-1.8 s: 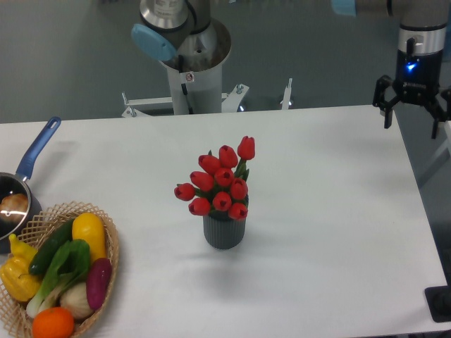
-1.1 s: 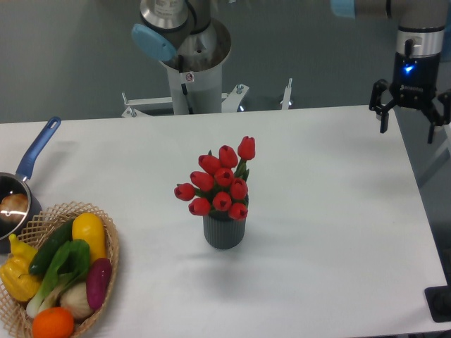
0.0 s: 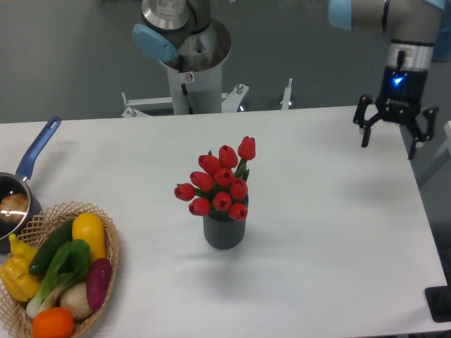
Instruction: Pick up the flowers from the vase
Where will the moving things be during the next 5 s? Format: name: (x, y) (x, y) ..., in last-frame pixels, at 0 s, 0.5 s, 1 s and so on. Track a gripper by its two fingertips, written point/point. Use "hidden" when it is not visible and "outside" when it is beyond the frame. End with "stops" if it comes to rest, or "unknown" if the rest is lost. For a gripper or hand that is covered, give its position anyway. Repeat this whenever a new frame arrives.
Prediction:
gripper: (410, 156)/(366, 145) (382, 180)/(342, 165) (320, 204)/(286, 182) (294, 187)/(262, 161) (260, 187)/(231, 158) (253, 190)/(225, 160) (246, 195)/(219, 165) (240, 198)/(213, 167) (239, 204)/(212, 173) (238, 206)/(211, 175) (237, 207)/(211, 178)

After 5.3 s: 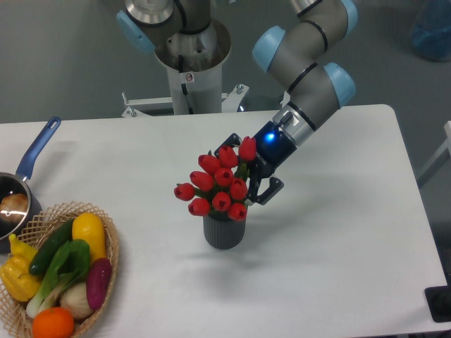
red tulip bouquet: (221, 188) (220, 187) (219, 186) (218, 184) (223, 179) (226, 170) (221, 157) (218, 140) (225, 120) (241, 99) (271, 92)
gripper: (234, 209)/(209, 181) (233, 210)/(210, 183) (229, 207)/(210, 187) (230, 206)/(212, 187) (235, 204)/(215, 185) (238, 198)/(217, 179) (232, 186)/(210, 167) (228, 172)/(205, 152) (233, 158)/(208, 137) (247, 132)/(221, 111) (275, 124)/(247, 103)

